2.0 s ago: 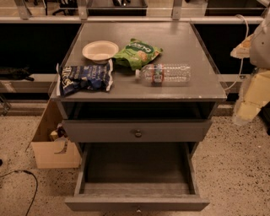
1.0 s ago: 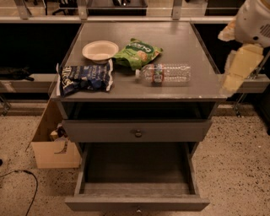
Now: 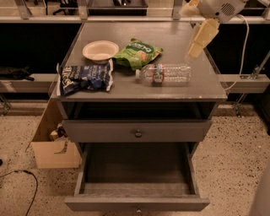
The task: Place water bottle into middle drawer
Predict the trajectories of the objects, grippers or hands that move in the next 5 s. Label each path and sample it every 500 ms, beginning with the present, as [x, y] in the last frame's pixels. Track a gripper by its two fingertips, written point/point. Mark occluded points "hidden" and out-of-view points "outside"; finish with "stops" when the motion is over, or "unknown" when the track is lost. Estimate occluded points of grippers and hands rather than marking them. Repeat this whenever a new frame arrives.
robot gripper with yellow fingers: [189, 61]/[180, 13] [179, 59]/[171, 15] [182, 62]/[174, 20] [185, 65]/[178, 24] [182, 67]/[175, 28] [179, 70]/[173, 32] [180, 70]/[172, 32] [180, 72]/[169, 34] [184, 76]/[174, 37] [187, 80]/[175, 43] [190, 85]/[176, 50]

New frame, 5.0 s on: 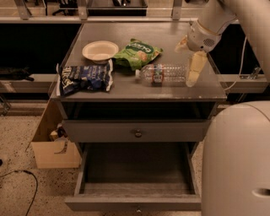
clear plastic water bottle: [164, 73] [164, 73] [164, 73] [164, 73] [165, 73] [165, 71] [178, 70] [205, 84] [225, 110] [224, 121] [225, 124]
robot gripper with yellow fingers: [190, 85]/[176, 50] [184, 88]/[171, 57] [178, 89]/[167, 61] [174, 84]/[169, 66] [173, 83]/[169, 67] [173, 81]/[169, 65] [186, 81]/[182, 64] [212, 96]/[210, 77] [232, 124]/[230, 103] [231, 135]/[229, 113] [232, 139]/[229, 117]

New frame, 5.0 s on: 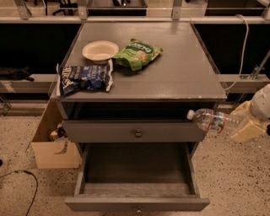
clear plastic water bottle: [225, 124] [213, 142] [194, 155] [192, 155] [185, 156] [165, 164] [162, 162] [159, 160] [156, 157] [154, 165] [151, 171]
robot gripper with yellow fingers: [232, 139]/[229, 117] [220, 158]/[217, 134] [201, 171]/[197, 146] [198, 170]/[195, 146] [188, 170]/[189, 149] [169, 175]/[171, 157] [164, 173]/[166, 155] [162, 170]/[164, 153] [158, 167]/[161, 150] [155, 175]/[159, 160] [152, 183]/[157, 167]

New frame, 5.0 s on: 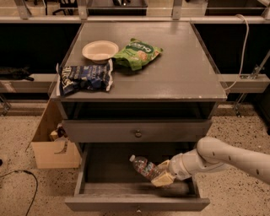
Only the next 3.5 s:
clear plastic water bottle: [151, 171] [150, 172] [147, 171] [145, 168] [142, 166] stops
robot gripper with yellow fingers: [152, 183]/[157, 167] [150, 183]/[155, 168] [148, 182]/[153, 167] [146, 179]/[150, 165] [143, 176]/[148, 163] stops

